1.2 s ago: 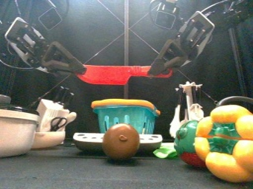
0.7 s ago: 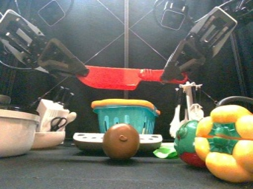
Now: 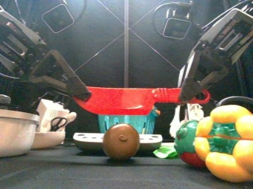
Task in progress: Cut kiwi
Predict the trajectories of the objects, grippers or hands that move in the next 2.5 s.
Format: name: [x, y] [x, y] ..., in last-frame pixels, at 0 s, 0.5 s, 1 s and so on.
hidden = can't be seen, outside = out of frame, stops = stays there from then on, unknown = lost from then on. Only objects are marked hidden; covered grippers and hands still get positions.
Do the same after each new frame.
red toy knife: [133, 99] [134, 106] [134, 113] [134, 123] [134, 128] [131, 135]
brown toy kiwi: [121, 142] [121, 141] [120, 141] [121, 142] [119, 143] [135, 144]
red toy strawberry: [199, 144] [199, 144] [199, 144] [198, 144] [204, 145] [204, 145]
robot's left gripper: [72, 81] [73, 88] [72, 96] [72, 104] [71, 107] [69, 113]
robot's right gripper: [187, 85] [187, 90] [191, 95] [194, 104] [194, 107] [192, 112]

